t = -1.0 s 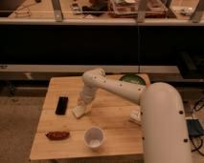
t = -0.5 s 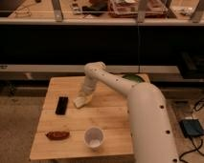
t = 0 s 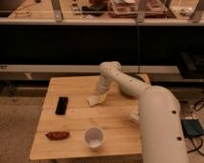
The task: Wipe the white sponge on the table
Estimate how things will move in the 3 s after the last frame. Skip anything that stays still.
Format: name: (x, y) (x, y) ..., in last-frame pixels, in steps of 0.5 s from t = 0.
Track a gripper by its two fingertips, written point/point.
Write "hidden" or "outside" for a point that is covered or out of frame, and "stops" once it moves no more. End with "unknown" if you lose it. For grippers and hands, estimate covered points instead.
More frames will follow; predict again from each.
white sponge: (95, 100) (99, 106) (97, 114) (85, 117) (77, 111) (82, 104) (90, 102)
robot's right gripper: (98, 101)/(93, 94) (105, 107)/(100, 99) (103, 114)/(97, 106) (90, 116)/(83, 108) (82, 110)/(74, 103) (86, 101)/(80, 94) (98, 103)/(92, 96)

